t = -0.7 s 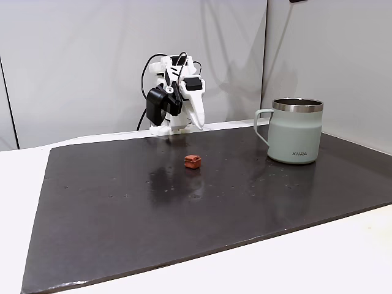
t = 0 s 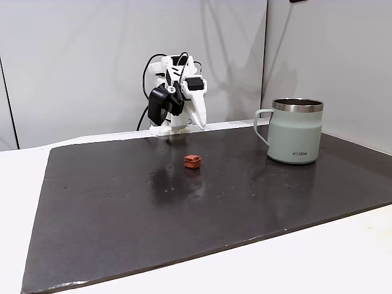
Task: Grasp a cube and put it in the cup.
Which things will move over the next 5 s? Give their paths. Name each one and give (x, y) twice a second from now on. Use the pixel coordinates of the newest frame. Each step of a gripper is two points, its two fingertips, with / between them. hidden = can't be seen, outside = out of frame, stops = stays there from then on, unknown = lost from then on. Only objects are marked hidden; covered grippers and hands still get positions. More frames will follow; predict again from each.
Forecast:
white robot gripper: (202, 128)/(203, 129) (199, 109)/(201, 111) (197, 91)/(198, 92) (183, 103)/(185, 104) (182, 121)/(184, 122) (187, 135)/(191, 137) (187, 144)/(197, 148) (185, 154)/(195, 161) (182, 162)/(193, 170) (185, 164)/(195, 173) (185, 165)/(194, 172)

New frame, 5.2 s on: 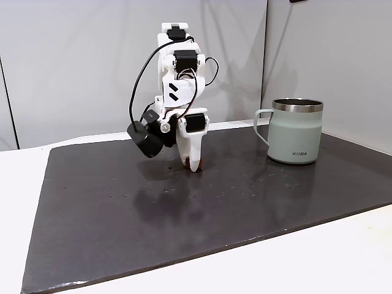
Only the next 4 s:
small red cube: (194, 162) (193, 162) (200, 127) (209, 84) (225, 63) (259, 65) (290, 83) (301, 89) hidden
white robot gripper: (186, 165)/(194, 171) (186, 165)/(193, 171) (193, 132)/(201, 133) (202, 91)/(211, 87) (217, 71)/(226, 64) (251, 73)/(264, 66) (282, 91)/(298, 86) (294, 97)/(311, 92) (293, 97)/(317, 90)

